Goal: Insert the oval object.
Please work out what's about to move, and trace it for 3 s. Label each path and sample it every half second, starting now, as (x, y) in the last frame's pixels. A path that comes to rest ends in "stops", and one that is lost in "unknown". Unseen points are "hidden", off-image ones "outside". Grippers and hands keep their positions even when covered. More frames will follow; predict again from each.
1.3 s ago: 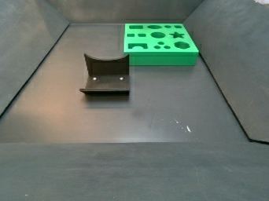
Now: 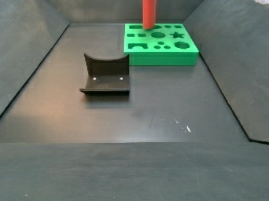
red oval peg: (149, 13) (149, 13) (150, 12) (152, 13) (155, 13) stops

